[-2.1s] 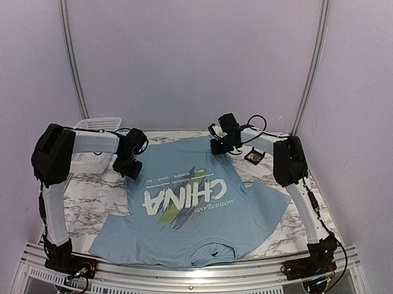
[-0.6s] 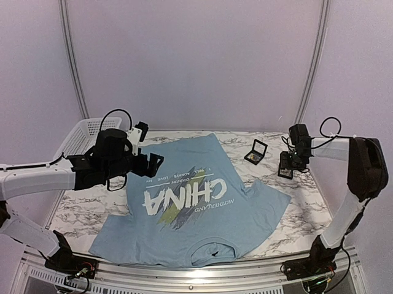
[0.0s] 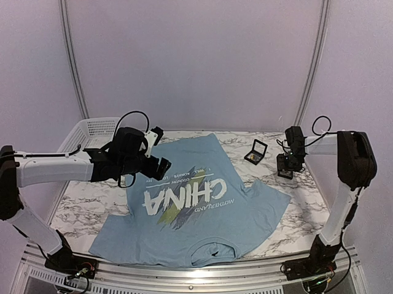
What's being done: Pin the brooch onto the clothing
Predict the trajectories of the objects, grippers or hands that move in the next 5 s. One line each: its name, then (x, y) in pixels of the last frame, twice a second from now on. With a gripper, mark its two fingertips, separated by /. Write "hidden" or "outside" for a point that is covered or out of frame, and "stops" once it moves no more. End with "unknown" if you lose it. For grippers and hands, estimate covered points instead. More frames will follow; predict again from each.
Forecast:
robot's left gripper: (148, 154)/(170, 165) (148, 156)/(169, 167) (148, 158)/(169, 170) (148, 160)/(169, 173) (149, 160)/(168, 174) (149, 160)/(168, 174) (149, 160)/(168, 174) (149, 160)/(168, 174) (149, 160)/(168, 175) stops
robot's right gripper: (279, 168)/(290, 168) (280, 167)/(292, 167) (279, 169)/(289, 169) (279, 170)/(285, 170) (277, 171)/(285, 171) (275, 170)/(280, 170) (279, 172)/(281, 172) (280, 172)/(280, 172) (275, 171)/(279, 171) (273, 170)/(282, 170) (270, 167)/(282, 167)

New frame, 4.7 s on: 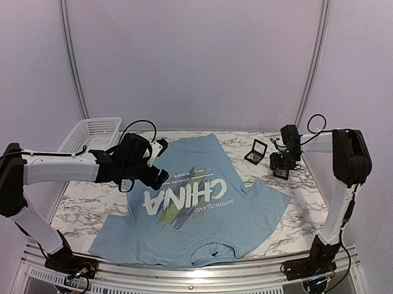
gold brooch: (281, 173) (281, 173) (281, 173) (281, 172) hidden hidden hidden (193, 119) (190, 112) stops
robot's left gripper: (148, 163)/(168, 177) (149, 164)/(168, 180) (150, 163)/(168, 178) (150, 164)/(168, 179) (150, 163)/(168, 179) (157, 150)/(177, 165) (161, 129)/(181, 143) (176, 137)/(189, 147) (178, 128)/(190, 136) (184, 120)/(194, 126) (189, 121)/(194, 124)
robot's right gripper: (270, 168)/(282, 168) (272, 168)/(280, 168) (275, 170)/(278, 170) (274, 170)/(277, 170) (271, 169)/(274, 169) (243, 140)/(246, 140) (208, 116)/(210, 115) (188, 125)/(190, 124) (187, 115)/(190, 114) stops

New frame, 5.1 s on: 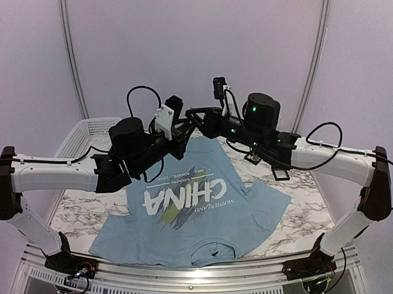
gold brooch: (191, 110) (189, 109) (188, 110) (190, 121) (193, 136) (196, 145) (197, 142) (197, 142) (196, 142) (195, 139) (202, 119)
robot's left gripper: (189, 121)/(195, 124) (189, 121)/(192, 122) (189, 121)/(189, 121) (178, 137)/(178, 137) (180, 161)/(180, 161) (190, 145)/(190, 145) (191, 142)/(191, 142) (191, 142)/(191, 142) (190, 142)/(190, 142) (188, 138)/(189, 145) (166, 94)/(187, 118)
robot's right gripper: (187, 113)/(189, 113) (185, 114)/(187, 114) (184, 112)/(186, 112) (190, 113)/(202, 109) (213, 137)/(220, 131) (212, 153)/(213, 148) (202, 151)/(202, 149) (199, 147)/(199, 146) (197, 146)/(197, 145) (197, 143)/(197, 143) (207, 120)/(207, 120)

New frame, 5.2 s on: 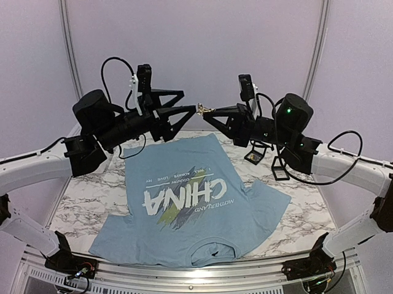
gold brooch: (205, 110) (204, 107) (204, 107) (204, 107) (197, 109) (180, 115) hidden (175, 157) (177, 160) (181, 164) (182, 165)
robot's left gripper: (182, 94)/(194, 108) (193, 112)/(196, 118) (191, 109)/(194, 114) (197, 110)/(198, 113) (198, 110)/(198, 110) (177, 115)/(177, 115) (153, 137)/(153, 137) (166, 154)/(166, 154) (176, 165)/(176, 165) stops
robot's right gripper: (204, 115)/(204, 115) (202, 112)/(202, 112) (202, 112)/(202, 112) (202, 113)/(202, 113) (201, 113)/(201, 113) (207, 132)/(211, 119) (222, 134)/(229, 122) (207, 151)/(207, 137) (185, 167)/(184, 161) (184, 169)/(183, 166) (183, 168)/(183, 167)

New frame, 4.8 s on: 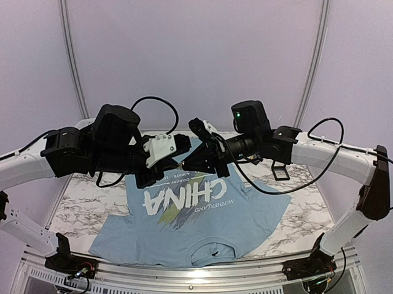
gold brooch: (182, 165) (182, 165) (182, 178) (187, 223) stops
robot's left gripper: (176, 166)/(176, 166) (177, 166)/(177, 166) (172, 152)/(178, 169) (160, 165)/(169, 177) (175, 208)/(180, 215) (176, 218)/(179, 221) (178, 223)/(180, 225) (180, 223)/(181, 225) (179, 223)/(181, 226) (176, 221)/(181, 227) (177, 223)/(181, 229)
robot's right gripper: (183, 168)/(183, 166) (182, 168)/(182, 168) (183, 167)/(183, 167) (196, 164)/(196, 164) (199, 198)/(200, 198) (193, 218)/(195, 217) (193, 223)/(194, 223) (191, 221)/(193, 221) (194, 216)/(195, 217) (194, 210)/(200, 213) (194, 211)/(198, 213)

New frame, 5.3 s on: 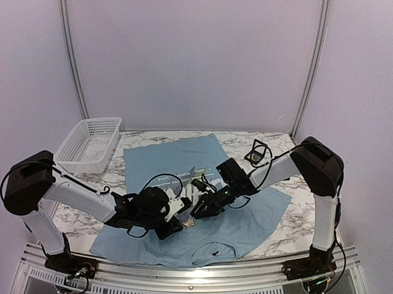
robot's left gripper: (178, 223)/(181, 229) (179, 222)/(182, 227) (181, 225)/(185, 230) (184, 226)/(186, 229) (185, 226)/(185, 226) (182, 214)/(182, 214) (180, 220)/(180, 221) (184, 229)/(184, 230) (184, 228)/(184, 229) (181, 224)/(184, 229) (162, 217)/(170, 224)
robot's right gripper: (192, 215)/(195, 217) (190, 219)/(192, 220) (190, 220)/(192, 220) (190, 220)/(192, 220) (192, 219)/(193, 219) (196, 201)/(198, 201) (195, 212)/(197, 212) (192, 222)/(195, 221) (191, 221)/(193, 222) (190, 222)/(192, 222) (185, 208)/(187, 202)

